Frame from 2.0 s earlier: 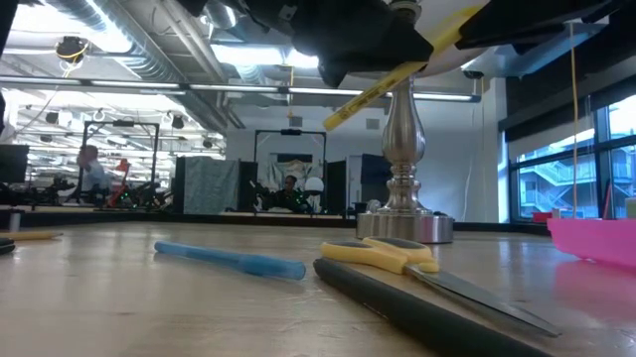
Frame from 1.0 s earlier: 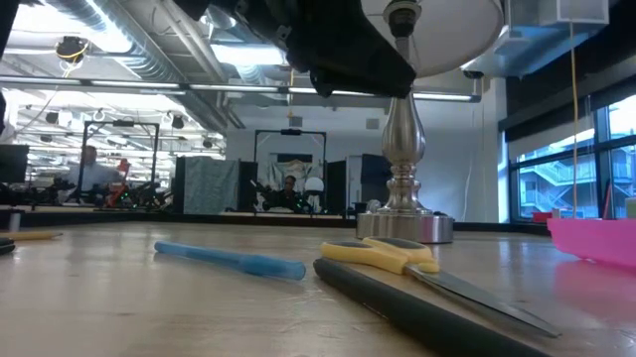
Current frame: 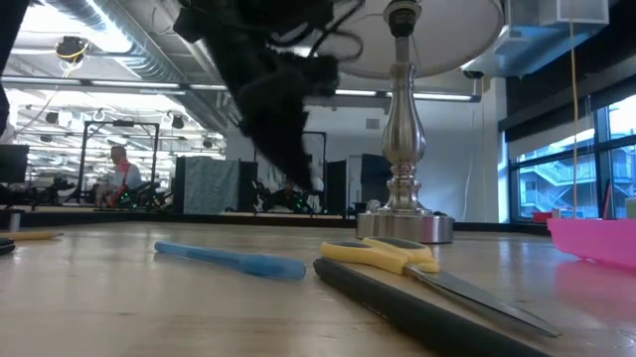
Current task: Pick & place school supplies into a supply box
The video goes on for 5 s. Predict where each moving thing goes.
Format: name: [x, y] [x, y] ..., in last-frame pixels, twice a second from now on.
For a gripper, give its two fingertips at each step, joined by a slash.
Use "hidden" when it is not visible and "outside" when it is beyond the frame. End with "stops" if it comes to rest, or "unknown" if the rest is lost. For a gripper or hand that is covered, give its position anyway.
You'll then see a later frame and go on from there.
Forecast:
blue pen: [231, 260] [231, 260] [231, 260] [231, 260] [231, 260] [226, 259] [239, 221] [325, 107] [373, 47] [377, 35] [382, 28]
robot's left gripper: [309, 195]/[311, 195] [226, 216]/[230, 218] [262, 212]/[263, 213] [275, 202]/[266, 200] [268, 217]/[241, 217] [268, 274]/[244, 283] [265, 264]/[262, 265] [407, 38]/[407, 37] outside outside outside
robot's right gripper: outside outside outside outside outside outside outside [505, 63]/[500, 64] outside outside outside

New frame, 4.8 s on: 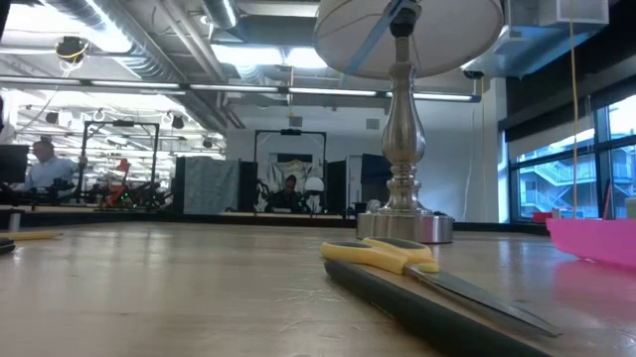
blue pen: [379, 28] [387, 29] [396, 29] [404, 32] [411, 36] [417, 32] hidden hidden hidden hidden hidden
robot's left gripper: outside outside outside outside outside outside outside [359, 19]/[351, 0] [355, 105]/[346, 92] [348, 185]/[330, 189] [373, 172]/[357, 179]

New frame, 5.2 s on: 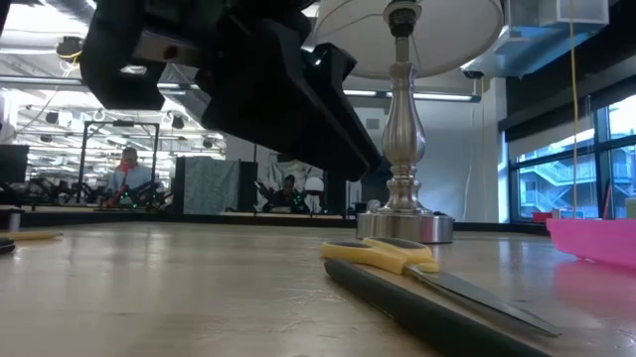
dark gray pen: [431, 318] [431, 318] [431, 318] [431, 318] [431, 318] [431, 318] [431, 318] [431, 318] [431, 318] [431, 318] [450, 309]
robot's left gripper: [377, 168]/[363, 175] [378, 161]/[367, 167] [377, 162]/[365, 169] [375, 164]/[363, 173] [377, 165]/[365, 173] [377, 165]/[366, 173] [377, 165]/[366, 173] [378, 164]/[365, 173] [372, 175]/[345, 180] [386, 283]/[352, 303] [346, 311]/[329, 320]

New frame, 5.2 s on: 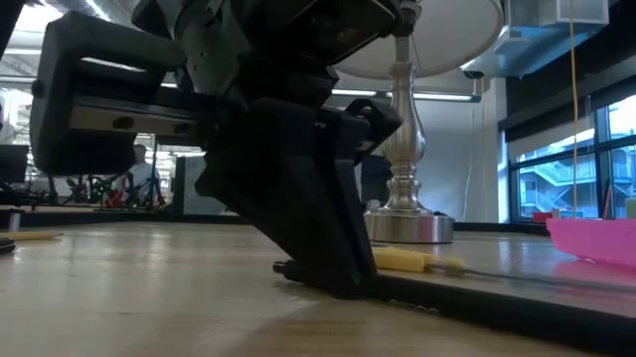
dark gray pen: [463, 302] [482, 224] [494, 190] [501, 169] [506, 152] [513, 135] [516, 128] hidden hidden hidden hidden
yellow-handled scissors: [437, 266] [411, 260] stops
robot's left gripper: [345, 311]/[341, 313] [411, 232]/[409, 233] [470, 155]/[471, 155] [431, 179]/[432, 180] [455, 158]/[456, 157] [477, 136]/[479, 135] [474, 137]/[480, 135] [350, 125]/[351, 117] [202, 157]/[193, 159] [79, 155]/[76, 166] outside
robot's right gripper: outside outside outside outside [603, 118]/[539, 129] [614, 136]/[574, 143] [603, 142]/[593, 145] outside outside outside outside

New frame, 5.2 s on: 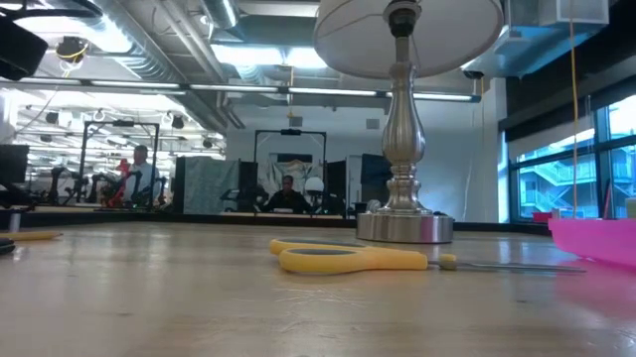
orange-yellow pencil: [20, 236] [20, 236] [20, 236] [20, 236] [20, 236] [20, 236] [19, 236] [29, 234] [39, 232] [45, 231] hidden

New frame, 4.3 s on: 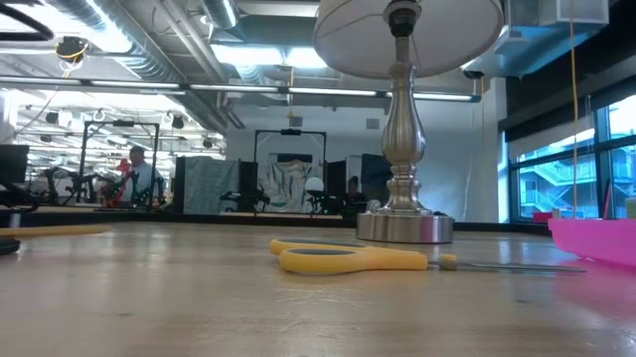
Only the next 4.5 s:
robot's left gripper: outside outside outside outside outside outside outside outside outside [326, 117]/[320, 97]

